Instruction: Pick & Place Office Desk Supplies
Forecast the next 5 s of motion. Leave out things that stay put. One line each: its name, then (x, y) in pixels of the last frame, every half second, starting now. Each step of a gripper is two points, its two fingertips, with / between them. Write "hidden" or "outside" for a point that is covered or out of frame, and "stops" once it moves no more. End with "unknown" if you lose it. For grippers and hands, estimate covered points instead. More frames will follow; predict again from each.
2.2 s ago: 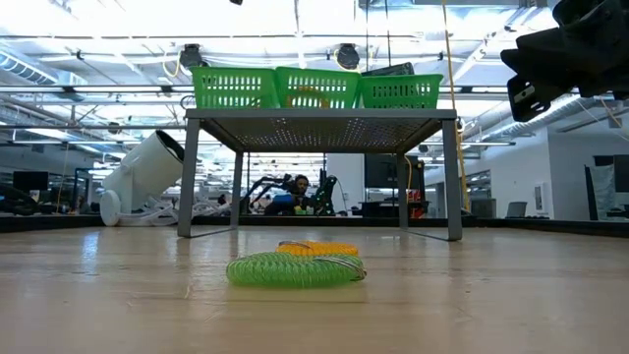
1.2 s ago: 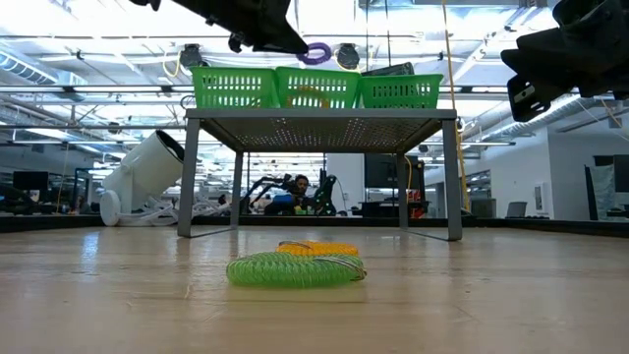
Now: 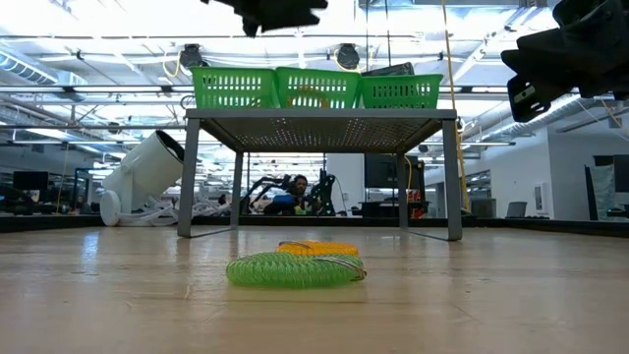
orange spiral wrist coil: (316, 250) (316, 250) (316, 250) (317, 251) (317, 224) (315, 196) (313, 148) (312, 21) (311, 35) (312, 51) (314, 59)
robot's left gripper: (318, 17)/(326, 2) outside (295, 151)/(285, 131) (311, 245)/(314, 247) (298, 264)/(299, 271) (300, 261)/(301, 263) (316, 125)/(316, 124) (310, 11)/(310, 9) (307, 20)/(309, 18) (303, 56)/(306, 54) (302, 58)/(305, 56)

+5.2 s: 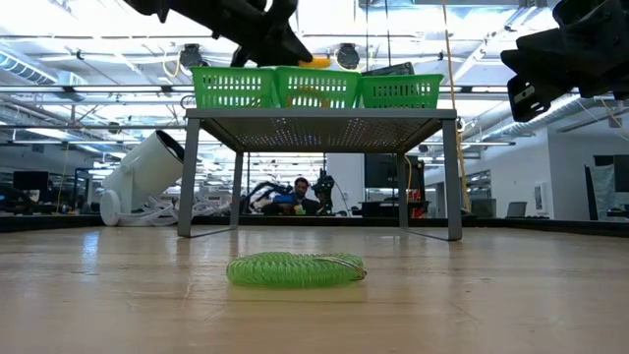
green spiral wrist coil: (296, 269) (296, 269) (296, 269) (296, 269) (296, 269) (288, 270) (309, 259) (321, 226) (330, 111) (332, 10) (322, 40)
robot's left gripper: (308, 60)/(311, 57) (311, 61)/(315, 57) (323, 38)/(332, 17) outside (322, 88)/(289, 56) (303, 257)/(279, 261) (290, 272)/(279, 284) (307, 260)/(307, 260) (334, 80)/(334, 77) outside (319, 33)/(321, 32)

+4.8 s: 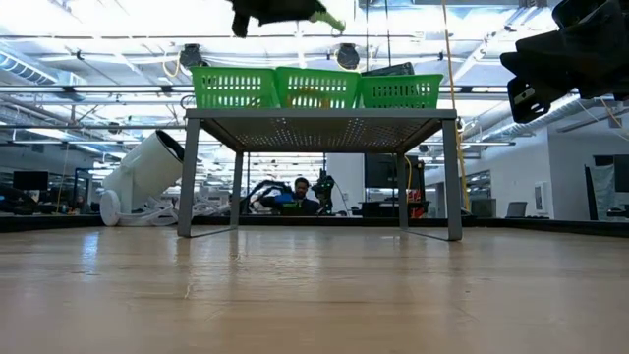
green spiral wrist coil: (326, 20) (316, 71) (316, 72) (316, 73) hidden hidden hidden hidden hidden hidden hidden
robot's left gripper: (322, 11)/(324, 9) (313, 58)/(315, 56) (313, 61)/(315, 60) (313, 61)/(316, 59) (298, 32)/(309, 15) (160, 23)/outside (140, 24)/outside (143, 41)/(118, 17) (149, 69)/(125, 47) (140, 72)/(106, 49) (137, 72)/(100, 51)
robot's right gripper: (516, 52)/(505, 61) (516, 52)/(505, 61) (516, 52)/(505, 61) (516, 52)/(505, 61) (517, 52)/(506, 62) (518, 47)/(506, 56) (506, 45)/(496, 52) (499, 51)/(491, 59) (510, 50)/(502, 57) (526, 59)/(516, 65) (542, 74)/(531, 79)

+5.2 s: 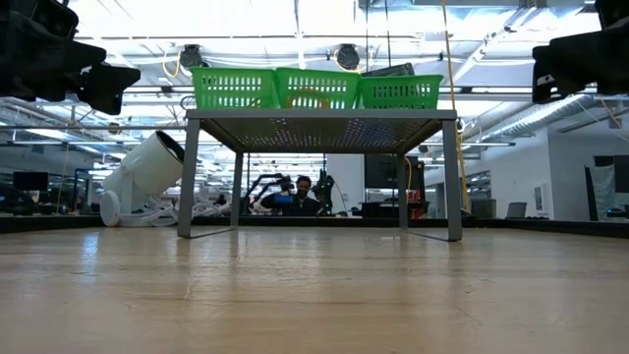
robot's right gripper: (547, 61)/(535, 65) (548, 94)/(535, 98) stops

